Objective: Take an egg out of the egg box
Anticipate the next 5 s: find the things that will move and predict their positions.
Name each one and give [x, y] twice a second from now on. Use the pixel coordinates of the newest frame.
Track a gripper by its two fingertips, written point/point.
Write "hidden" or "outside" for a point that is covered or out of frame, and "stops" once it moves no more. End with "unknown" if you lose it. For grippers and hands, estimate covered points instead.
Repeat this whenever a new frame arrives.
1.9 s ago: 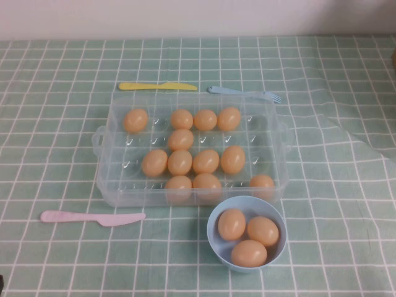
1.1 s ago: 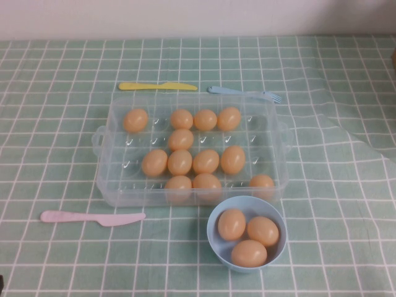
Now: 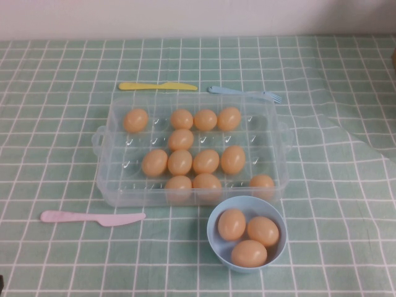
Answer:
brown egg: [233, 160] [233, 160] [233, 160] [233, 160] [233, 160] [233, 160] [233, 160] [233, 160] hidden hidden [265, 206]
robot's right gripper: outside outside outside [309, 191]/[309, 191] [245, 159]/[258, 151] [235, 166]/[245, 141] [231, 166]/[239, 141] [228, 167]/[235, 142] [228, 170]/[234, 148] [231, 128]/[248, 110] [243, 209]/[271, 195]

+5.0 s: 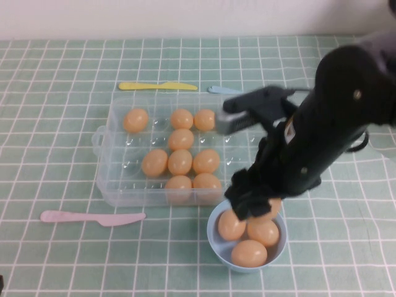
brown egg: [265, 206] [243, 225] [226, 229] [223, 235] stops
robot's right gripper: [243, 209]/[271, 195] [225, 225]/[251, 212] [221, 230]/[250, 217] [228, 215]/[256, 201] [322, 238]/[322, 237] outside outside outside outside outside outside

